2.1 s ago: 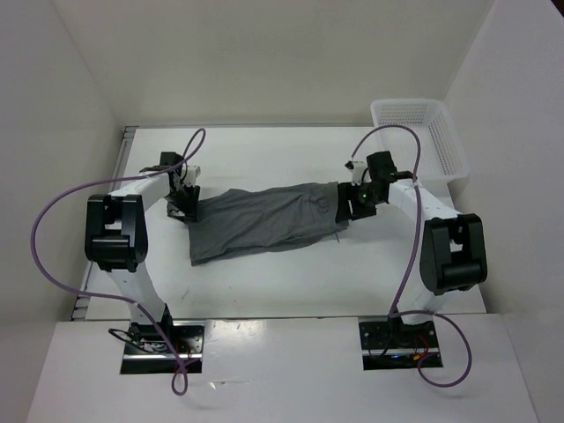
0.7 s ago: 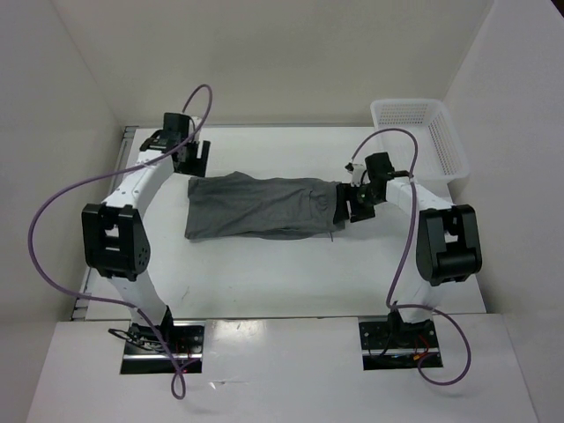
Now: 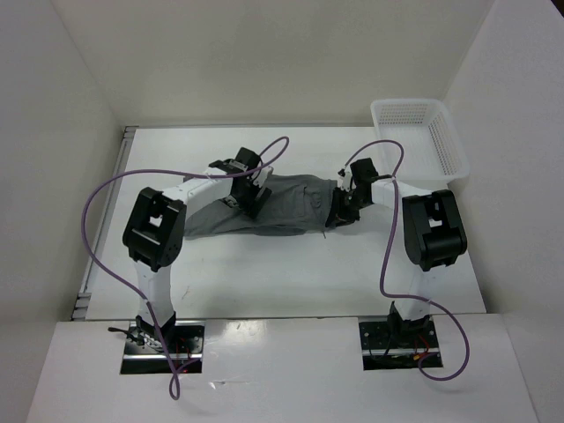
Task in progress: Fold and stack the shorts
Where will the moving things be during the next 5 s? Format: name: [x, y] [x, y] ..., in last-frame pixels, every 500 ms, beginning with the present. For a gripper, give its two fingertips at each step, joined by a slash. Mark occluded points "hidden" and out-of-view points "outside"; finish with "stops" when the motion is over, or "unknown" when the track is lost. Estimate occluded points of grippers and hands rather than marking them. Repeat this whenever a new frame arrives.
grey shorts: [259, 205] [257, 202] [300, 188] [312, 188] [316, 189] [300, 187] [278, 185] [271, 185] stops
robot's left gripper: [233, 207]/[253, 218] [235, 208]/[256, 219] [239, 185]/[261, 196] [242, 186]/[263, 196] [243, 187]/[262, 196] [249, 189]/[250, 189] [213, 190]/[214, 190] stops
robot's right gripper: [327, 225]/[330, 225] [327, 213]/[328, 213] [371, 186]/[372, 186] [375, 160]/[376, 159] [367, 188]/[368, 188] [368, 187]/[368, 187] [338, 186]/[339, 186] [328, 210]/[343, 206] [324, 210]/[343, 208] [327, 200]/[347, 209] [329, 196]/[346, 202]

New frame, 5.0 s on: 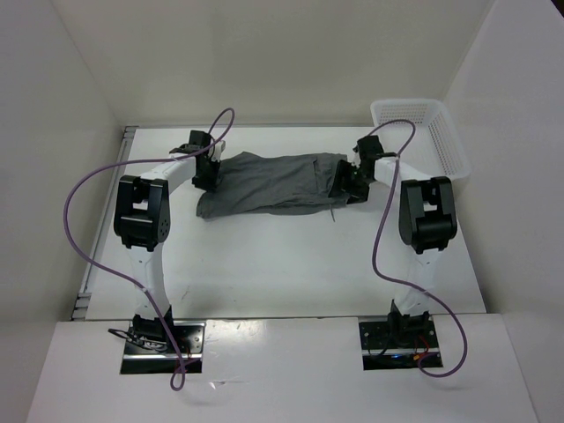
grey shorts: [271, 184] [268, 183] [268, 184] [282, 183] [295, 180] [305, 179] [298, 187] [290, 190] stops
robot's left gripper: [210, 192]/[213, 193] [209, 192]/[213, 193] [203, 194]/[211, 195] [213, 174]/[228, 178] [287, 188]/[299, 195] [260, 176]/[274, 182] [243, 184]/[258, 188] [255, 186]/[255, 186] [239, 178]/[247, 179] [231, 158]/[248, 163] [249, 194]/[265, 200]
robot's right gripper: [329, 196]/[346, 202] [332, 202]/[332, 202] [336, 187]/[337, 187] [349, 172]/[351, 171] [360, 167]/[361, 166] [370, 159]/[371, 157] [350, 158]/[352, 156] [305, 184]/[306, 182] [231, 209]/[236, 187] [291, 199]/[301, 183] [288, 223]/[296, 204]

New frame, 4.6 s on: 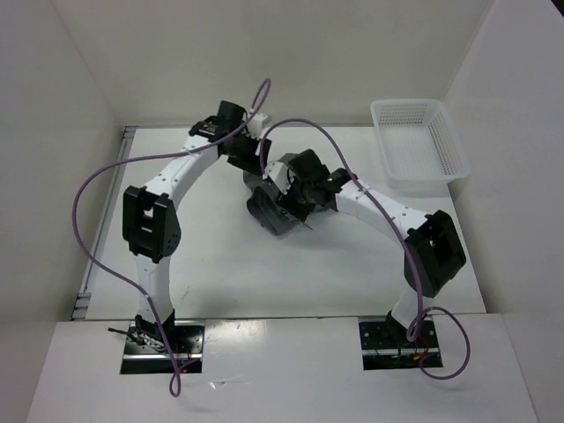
grey shorts: [287, 192] [287, 192] [288, 192] [287, 188] [283, 186] [283, 190] [283, 192] [283, 192] [283, 192] [287, 182] [286, 181]
robot's left gripper: [249, 167]/[265, 174] [250, 194]/[265, 200] [260, 196]/[261, 197] [271, 158]/[273, 158] [247, 176]/[254, 177] [236, 167]/[249, 170] [231, 154]/[249, 160] [236, 201]/[253, 206] [250, 210]/[250, 210] [249, 213]/[249, 213] [236, 190]/[238, 191]
robot's right gripper: [292, 214]/[301, 197] [288, 224]/[297, 205] [291, 216]/[294, 210] [286, 194]/[286, 194] [277, 198]/[277, 198] [259, 226]/[261, 210] [266, 181]/[273, 170] [313, 176]/[329, 172] [313, 179]/[315, 179] [304, 163]/[321, 159] [313, 135]/[338, 124]

